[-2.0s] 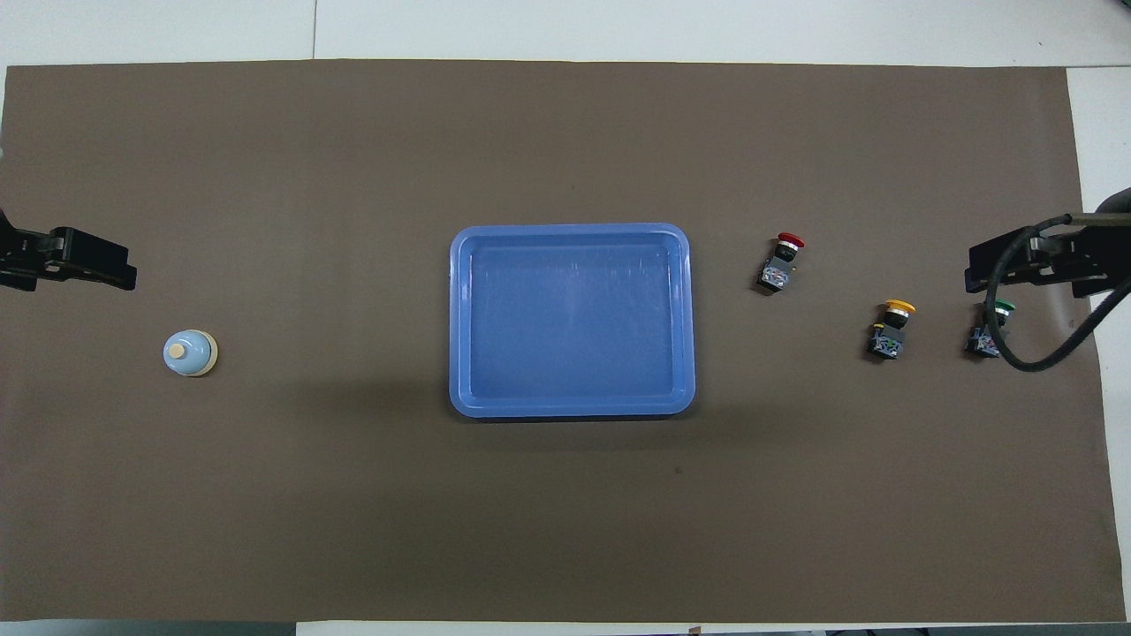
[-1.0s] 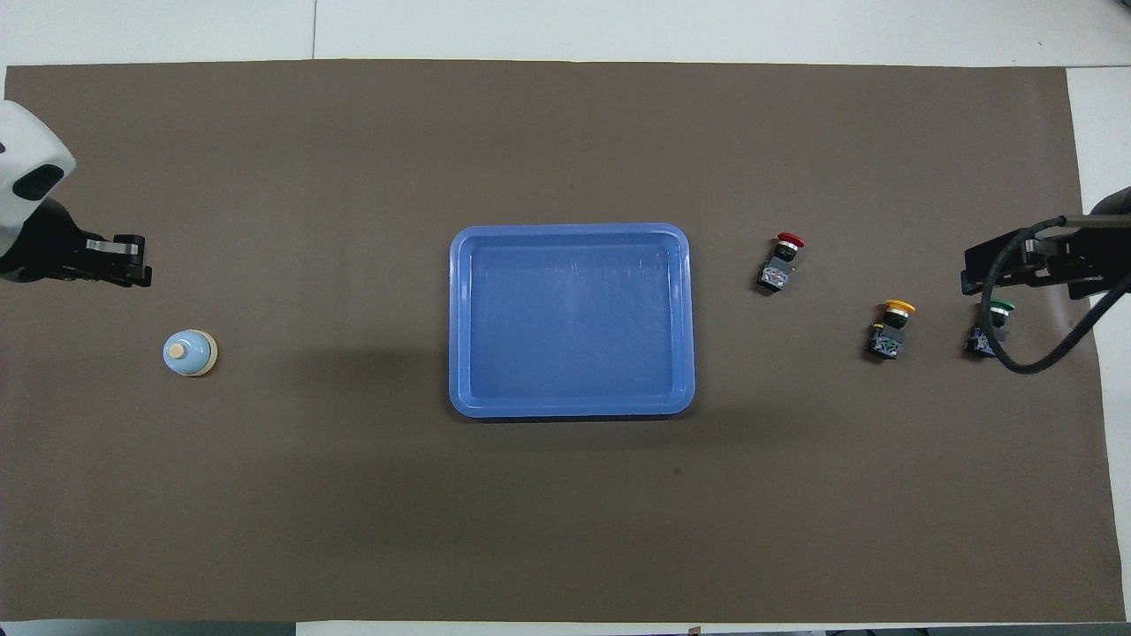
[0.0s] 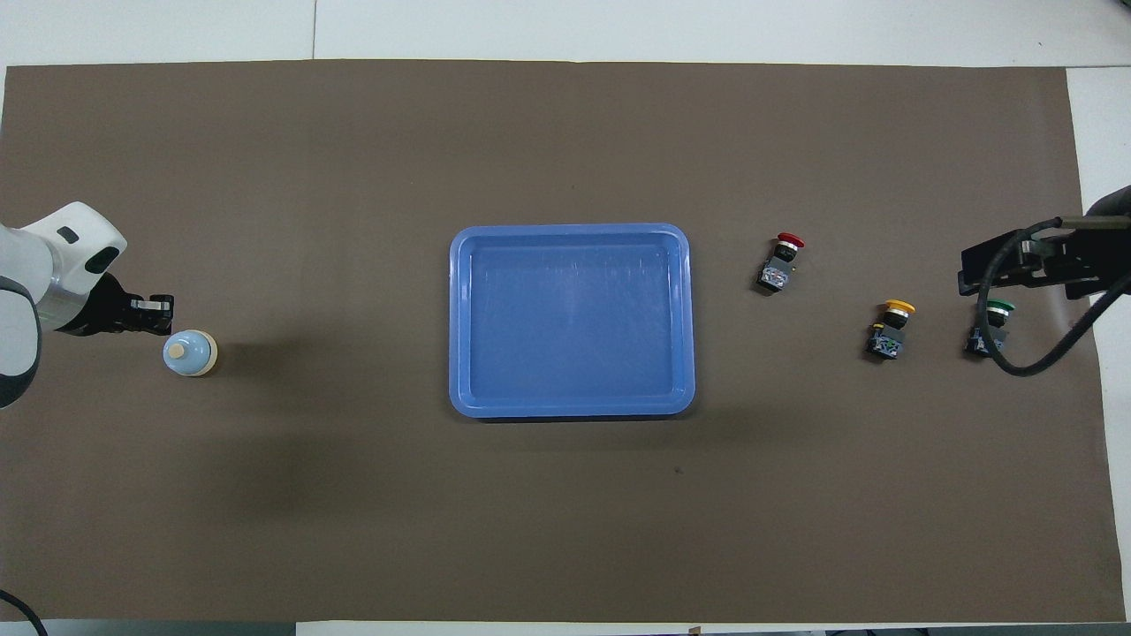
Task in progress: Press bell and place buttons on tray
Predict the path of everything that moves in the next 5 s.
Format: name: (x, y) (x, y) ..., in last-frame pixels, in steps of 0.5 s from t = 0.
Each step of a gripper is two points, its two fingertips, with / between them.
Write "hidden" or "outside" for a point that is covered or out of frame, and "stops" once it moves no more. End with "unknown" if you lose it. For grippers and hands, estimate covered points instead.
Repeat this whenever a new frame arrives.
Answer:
robot's left gripper: (166, 323)/(166, 323) (174, 337)/(173, 337) (180, 342)/(179, 342) (116, 309)/(110, 309) (117, 293)/(41, 294) (123, 305)/(34, 306) (144, 310)/(55, 306) (136, 310)/(45, 307) stops
robot's right gripper: (1069, 286)/(968, 283) (1069, 286)/(967, 283) (1069, 286)/(967, 283) (1049, 267)/(951, 264) (881, 231)/(804, 218) (806, 219)/(744, 200) (801, 243)/(742, 223) (799, 261)/(741, 243) (783, 266)/(753, 257) (762, 252)/(733, 245) (646, 297)/(617, 296)

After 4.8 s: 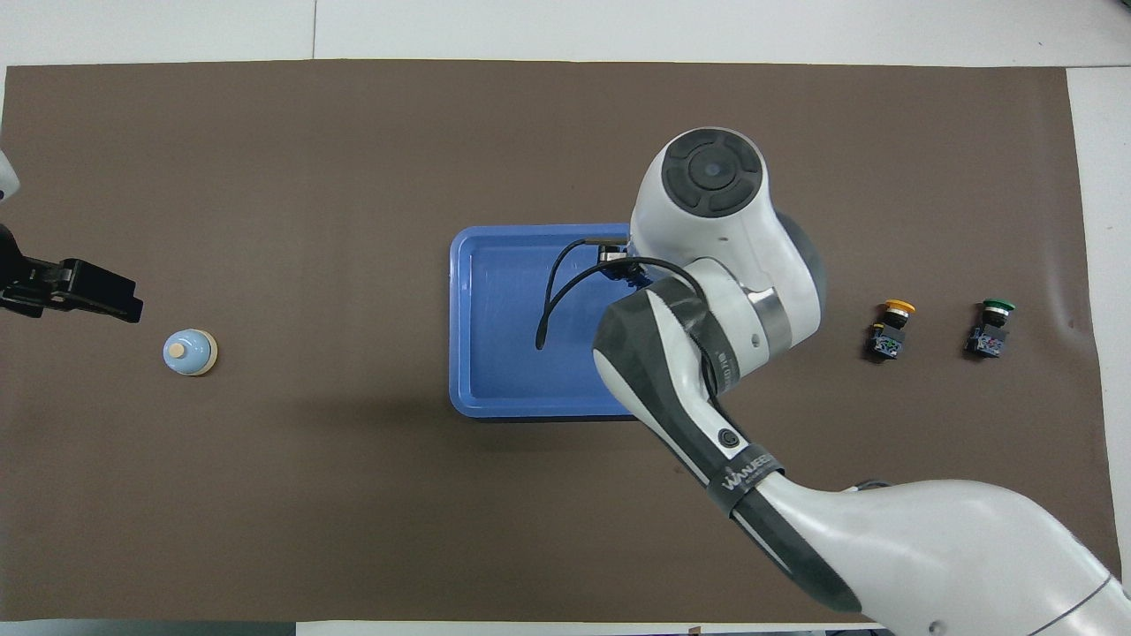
yellow push button: (891, 329) (891, 329) (891, 329) (891, 329) (891, 329) (862, 315) (827, 300) (794, 284) hidden hidden (569, 329)
robot's right gripper: (664, 280)/(633, 278) (647, 312)/(620, 310) (680, 311)/(618, 301) (889, 264)/(818, 242) (918, 302)/(858, 282) (912, 328)/(853, 311) (891, 326)/(865, 319) (810, 281)/(779, 275) (595, 306)/(567, 303) (584, 319)/(558, 316) (634, 310)/(571, 299)

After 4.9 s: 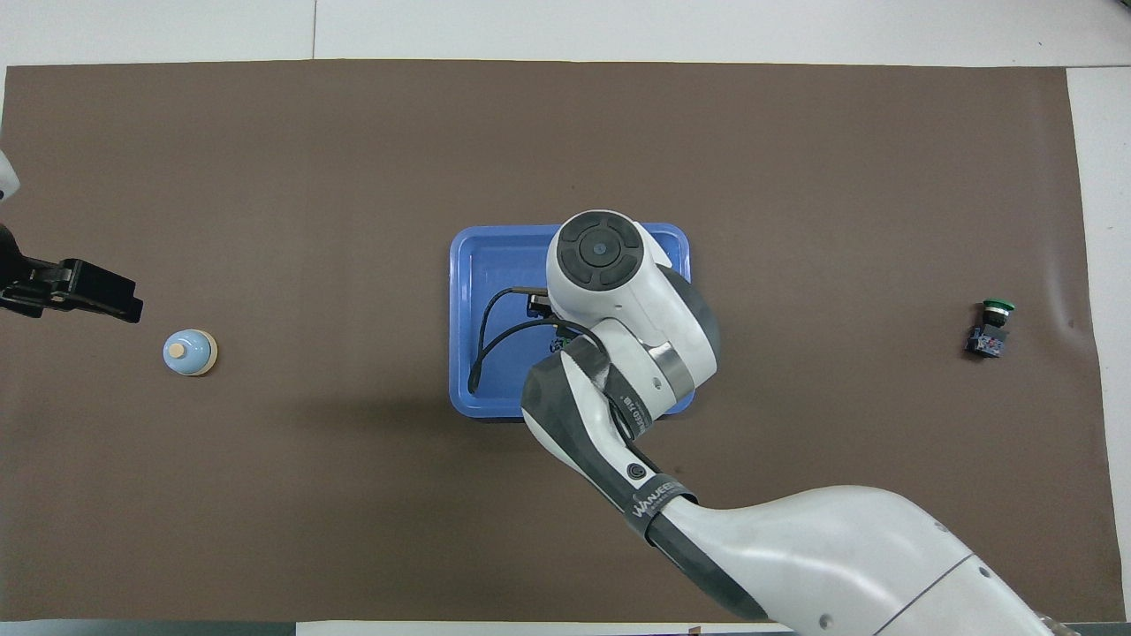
green push button: (991, 329) hidden (991, 329) (991, 329) (991, 329) (971, 316) (910, 279) hidden hidden hidden hidden
robot's right gripper: (612, 322)/(556, 315) (821, 255)/(749, 232) (1013, 274)/(945, 261) (1025, 317)/(961, 305) (1022, 343)/(961, 330) (994, 336)/(968, 331) (901, 292)/(871, 286) (676, 297)/(643, 292) (529, 324)/(501, 322) (522, 324)/(495, 324) (569, 301)/(504, 290)

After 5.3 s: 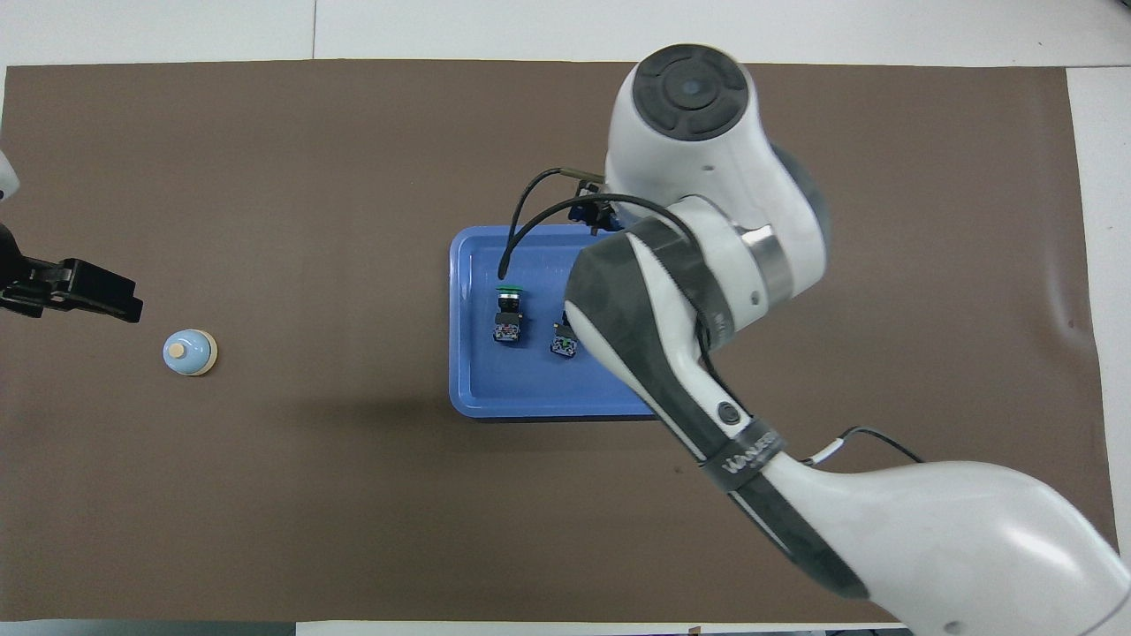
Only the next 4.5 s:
robot's left gripper: (135, 310)/(44, 308) (135, 310)/(44, 308) (133, 308)/(42, 306) (119, 302)/(64, 302) (120, 319)/(120, 319) (173, 337)/(172, 337) (169, 339)/(169, 339) (130, 327)/(65, 326) (142, 312)/(53, 308) (154, 300)/(67, 295)
robot's right gripper: (668, 250)/(596, 228) (905, 210)/(815, 199) (1017, 225)/(920, 219) (1035, 292)/(937, 286) (1045, 297)/(949, 293) stops

